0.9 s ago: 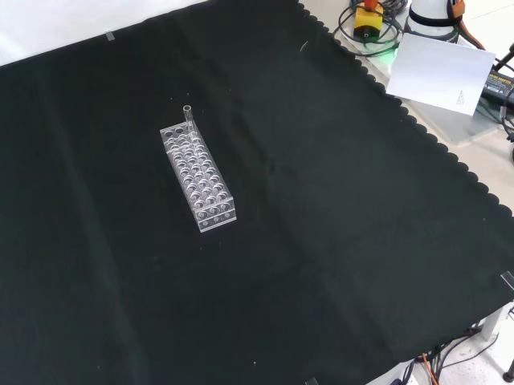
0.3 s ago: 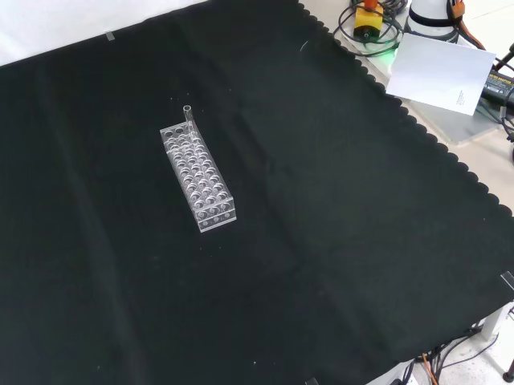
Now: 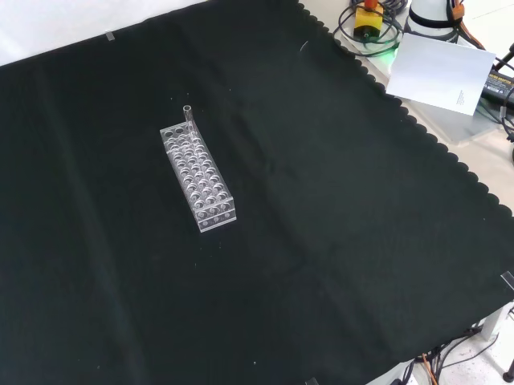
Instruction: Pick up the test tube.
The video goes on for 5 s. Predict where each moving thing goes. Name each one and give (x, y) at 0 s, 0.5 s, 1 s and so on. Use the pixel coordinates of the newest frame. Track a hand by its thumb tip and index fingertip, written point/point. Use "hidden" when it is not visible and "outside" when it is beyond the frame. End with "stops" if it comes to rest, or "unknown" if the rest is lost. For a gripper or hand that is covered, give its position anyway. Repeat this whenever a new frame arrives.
white robot hand: outside outside (248, 44)/(181, 35) (234, 65)/(172, 60) (220, 85)/(163, 85) (213, 102)/(160, 104) (216, 112)/(166, 117) (216, 115)/(169, 121) (211, 115)/(174, 119) (207, 120)/(181, 122) (205, 120)/(185, 121)

